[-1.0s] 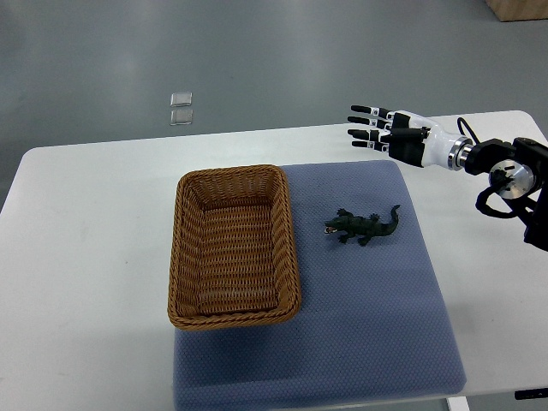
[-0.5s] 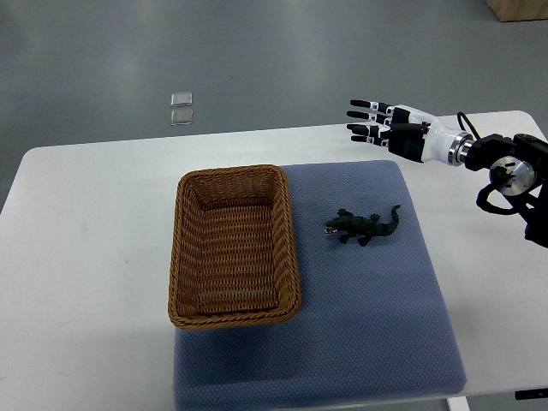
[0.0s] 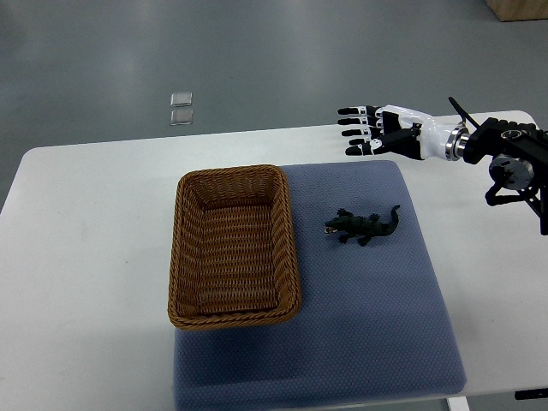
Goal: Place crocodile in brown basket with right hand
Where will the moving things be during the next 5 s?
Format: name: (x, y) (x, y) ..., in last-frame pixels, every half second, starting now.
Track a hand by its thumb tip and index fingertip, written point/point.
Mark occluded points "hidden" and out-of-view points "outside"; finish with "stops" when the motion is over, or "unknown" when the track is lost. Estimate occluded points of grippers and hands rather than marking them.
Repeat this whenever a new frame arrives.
dark green toy crocodile: (363, 225) (363, 225) (363, 225) (363, 225) (363, 225) (363, 225) (362, 224) (362, 223) (363, 221) (360, 195) (321, 166)
white and black robot hand: (346, 152)/(338, 111) (350, 199)/(318, 149) (353, 219)/(309, 174) (360, 232)/(311, 192) (359, 239)/(314, 200) (357, 241)/(315, 207) (357, 241)/(319, 213) (358, 239)/(325, 215) (360, 237)/(327, 213) (357, 212)/(325, 185) (321, 183)/(285, 156)

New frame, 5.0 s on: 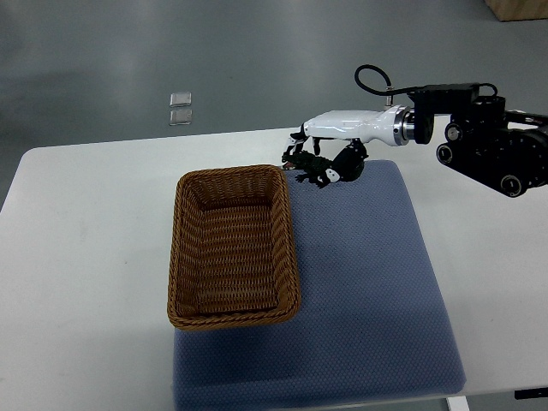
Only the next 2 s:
dark green toy crocodile: (321, 166) (248, 197) (226, 227) (233, 238) (240, 249)
white and black robot hand: (321, 183)/(285, 156) (251, 213)/(210, 189) (235, 223)/(196, 196) (254, 186)/(223, 142) (273, 150)/(249, 88)

